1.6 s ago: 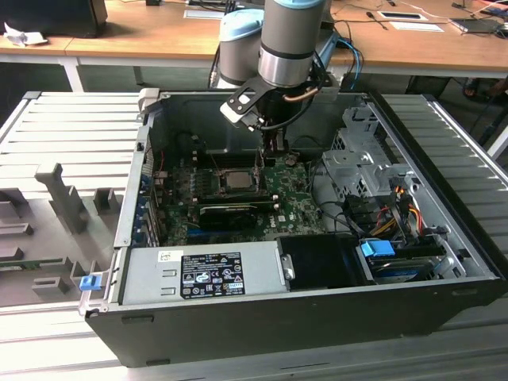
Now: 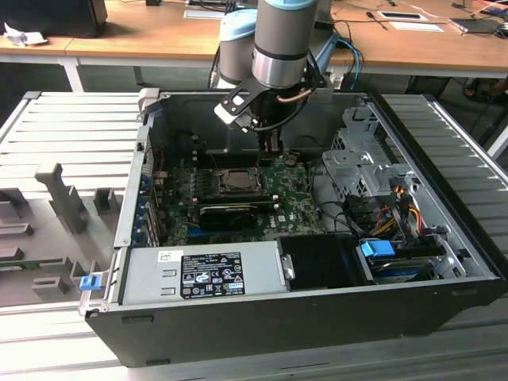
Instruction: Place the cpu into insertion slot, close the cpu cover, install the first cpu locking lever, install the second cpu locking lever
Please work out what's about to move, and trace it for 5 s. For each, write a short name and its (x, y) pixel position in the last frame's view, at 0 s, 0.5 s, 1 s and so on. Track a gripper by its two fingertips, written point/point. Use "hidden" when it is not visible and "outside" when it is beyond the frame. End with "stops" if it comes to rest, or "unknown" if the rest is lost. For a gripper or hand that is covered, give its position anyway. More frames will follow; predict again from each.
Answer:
gripper: (265, 166)/(265, 166) (261, 167)/(261, 167) (256, 167)/(256, 167) (253, 168)/(253, 167) (248, 169)/(248, 168) (242, 169)/(242, 169) (239, 169)/(239, 169) (236, 169)/(236, 169) stops

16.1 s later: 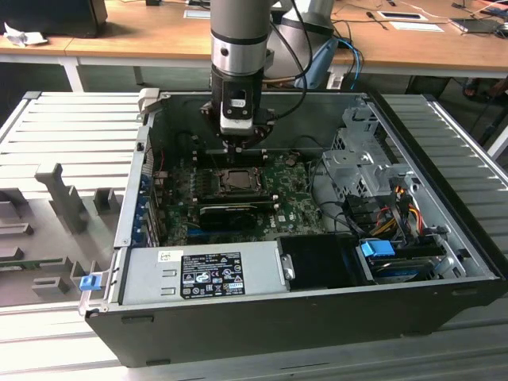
gripper: (234, 160)/(234, 160) (234, 160)/(234, 160) (234, 160)/(234, 160) (234, 160)/(233, 160) (234, 160)/(234, 160) (235, 160)/(235, 160) (235, 160)/(235, 160) (234, 160)/(234, 160) (233, 161)/(233, 161) (223, 161)/(222, 161) (211, 161)/(211, 161)

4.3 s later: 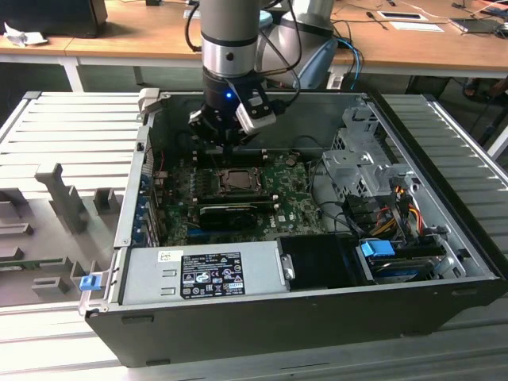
gripper: (227, 161)/(227, 161) (215, 161)/(215, 161) (207, 161)/(206, 161) (205, 161)/(205, 161) (202, 159)/(202, 159) (200, 157)/(200, 157) (200, 155)/(200, 155) (200, 152)/(200, 152) (202, 151)/(202, 151) (209, 151)/(209, 151) (215, 151)/(214, 151)

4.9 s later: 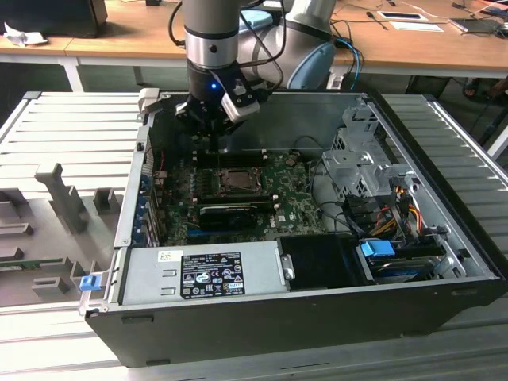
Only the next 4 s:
metal CPU locking lever: (218, 156) (225, 158) (231, 160) (235, 162) stops
gripper: (214, 151)/(213, 151) (220, 151)/(220, 151) (228, 152)/(228, 152) (228, 151)/(227, 151) (229, 154)/(229, 154) (233, 158)/(233, 158) (235, 158)/(234, 158) stops

